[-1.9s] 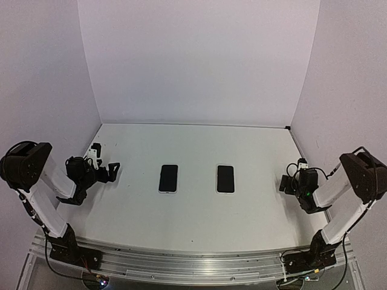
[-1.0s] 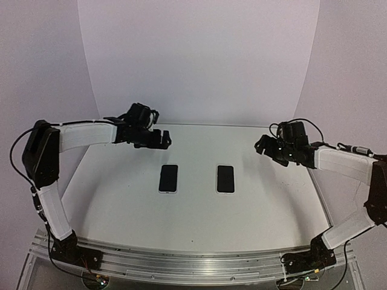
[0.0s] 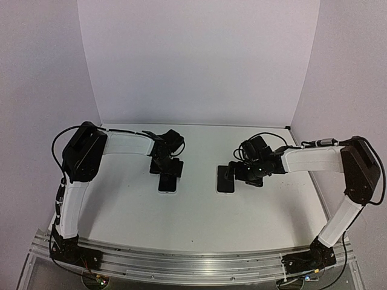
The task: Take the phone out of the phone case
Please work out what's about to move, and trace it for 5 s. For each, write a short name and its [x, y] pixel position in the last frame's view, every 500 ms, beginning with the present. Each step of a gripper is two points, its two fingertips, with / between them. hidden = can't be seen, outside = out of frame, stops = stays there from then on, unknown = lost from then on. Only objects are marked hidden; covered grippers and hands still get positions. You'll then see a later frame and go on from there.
black phone: [168, 178] [168, 178] [166, 178] [166, 177] [170, 161] [181, 129] [182, 130] [180, 125] [180, 128] [179, 143] [179, 148]
lavender phone case: [168, 179] [168, 179] [166, 178] [166, 178] [171, 161] [181, 129] [182, 130] [180, 125] [180, 128] [179, 143] [179, 148]
robot's left gripper: [160, 174]/[179, 176] [163, 174]/[177, 174] [160, 174]/[175, 173] [159, 174]/[174, 172] [154, 159]/[167, 156] [152, 122]/[154, 141] [157, 112]/[152, 142] [170, 115]/[168, 140] [174, 124]/[174, 127] [175, 146]/[175, 148] [175, 155]/[175, 156]
robot's right gripper: [225, 176]/[246, 181] [199, 172]/[220, 176] [174, 179]/[190, 187] [167, 184]/[169, 186] [170, 175]/[171, 175] [192, 139]/[193, 138] [198, 136]/[198, 133] [194, 128]/[194, 126] [189, 129]/[190, 126] [203, 130]/[216, 114] [191, 130]/[200, 137]

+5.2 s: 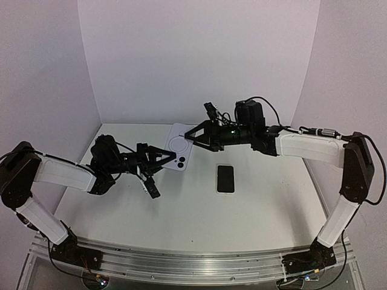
black phone: [179, 147] [178, 146] [189, 129] [182, 132] [179, 130] [179, 130] [178, 130] [175, 125] [173, 124] [168, 128] [167, 132]
lavender phone case: [179, 147] [178, 146] [189, 129] [182, 132] [179, 130] [179, 130] [178, 130] [175, 125] [173, 124] [168, 129] [167, 133]
robot's left gripper: [175, 156]/[175, 157] [172, 151]/[173, 161] [164, 124]/[165, 152] [175, 131]/[177, 139] [177, 133]/[177, 134] [175, 134]/[175, 135] [175, 134]/[175, 136] [174, 129]/[175, 130] [171, 130]/[172, 131] [166, 130]/[167, 132] [163, 127]/[164, 129]
robot's right gripper: [186, 136]/[192, 142] [183, 136]/[184, 136] [194, 123]/[195, 123] [187, 126]/[187, 125] [184, 123]/[187, 118] [190, 118]/[200, 104] [189, 119]/[193, 111] [188, 110]/[190, 107] [182, 113]/[184, 111] [176, 131]/[179, 126] [166, 152]/[169, 148]

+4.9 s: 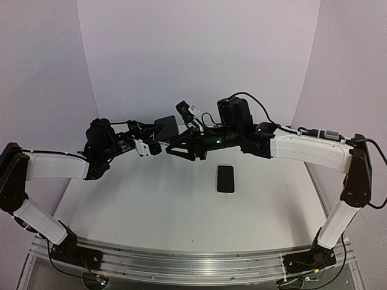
black phone: [167, 130] [164, 133] [159, 131] [157, 130] [167, 145] [177, 156] [162, 131] [155, 116] [154, 112] stops
lavender phone case: [167, 132] [164, 134] [159, 131] [157, 130] [167, 146] [177, 156] [162, 132] [155, 117] [154, 112] stops
robot's left gripper: [164, 127]/[164, 129] [164, 134]/[164, 136] [157, 130]/[158, 131] [153, 124]/[153, 125] [168, 160]/[167, 177] [149, 157]/[157, 168] [150, 151]/[159, 151] [152, 136]/[157, 136] [151, 131]/[154, 131] [149, 129]/[153, 128] [150, 127]/[150, 127]
robot's right gripper: [166, 151]/[169, 146] [166, 156]/[169, 158] [161, 144]/[163, 146] [157, 136]/[157, 136] [169, 160]/[169, 160] [175, 162]/[175, 163] [161, 135]/[162, 136] [152, 121]/[152, 122] [151, 119]/[152, 120] stops

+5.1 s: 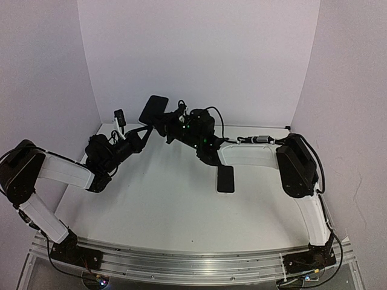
black phone: [154, 111] [159, 141] [169, 173] [171, 178] [173, 181] stops
lavender phone case: [154, 112] [155, 141] [147, 166] [145, 171] [145, 175] stops
robot's left gripper: [150, 127]/[150, 127] [153, 163]/[153, 163] [141, 178]/[141, 178] [143, 189]/[143, 189] [145, 190]/[145, 190] [145, 191]/[145, 191] [141, 194]/[143, 191] [127, 194]/[130, 189] [142, 175]/[146, 183] [147, 184]/[146, 194] [144, 187]/[142, 194]
robot's right gripper: [150, 117]/[150, 118] [157, 152]/[157, 153] [166, 177]/[166, 178] [170, 182]/[170, 183] [172, 186]/[175, 192] [173, 181]/[181, 191] [175, 182]/[186, 191] [181, 195]/[193, 193] [178, 202]/[188, 194] [176, 197]/[186, 190] [174, 196]/[184, 189]

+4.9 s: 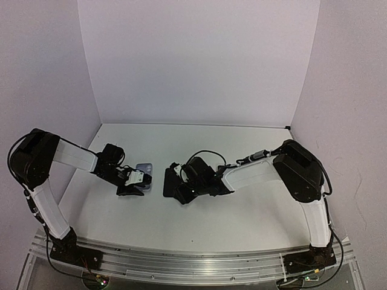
robot's left gripper: [144, 187]/[143, 194] [140, 189]/[139, 193] [138, 191]/[138, 192] [137, 192]/[137, 194] [139, 193]/[139, 195] [141, 192]/[140, 196] [140, 193]/[139, 198] [141, 191]/[140, 196] [145, 188]/[144, 193] [145, 189]/[144, 195] [149, 181]/[145, 196]
robot's right gripper: [174, 196]/[184, 189] [174, 196]/[184, 188] [174, 196]/[185, 188] [174, 195]/[185, 188] [174, 195]/[185, 188] [174, 195]/[185, 188] [177, 198]/[189, 189] [176, 187]/[190, 178] [179, 185]/[193, 176] [181, 184]/[196, 175] [220, 166]/[243, 165]

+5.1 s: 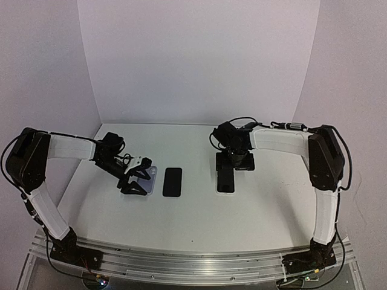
phone in pale pink case: [226, 179] [225, 179] [225, 179] [216, 176] [188, 164] [175, 159] [168, 162] [164, 173] [166, 170] [174, 163] [177, 147]
robot's left gripper: [150, 179]/[146, 194] [152, 172]/[150, 186] [152, 169]/[152, 181] [157, 160]/[164, 165] [165, 158]/[175, 155] [175, 153]/[178, 152] [168, 155]/[169, 157] [167, 175]/[167, 176] [167, 175]/[167, 175] [161, 159]/[159, 185] [165, 143]/[165, 160]
robot's right gripper: [221, 169]/[244, 168] [213, 179]/[235, 180] [216, 184]/[233, 185] [210, 186]/[227, 184] [181, 171]/[198, 167] [169, 167]/[185, 162] [185, 155]/[203, 154] [177, 152]/[190, 160] [165, 161]/[167, 164] [176, 152]/[177, 152] [175, 138]/[176, 137]

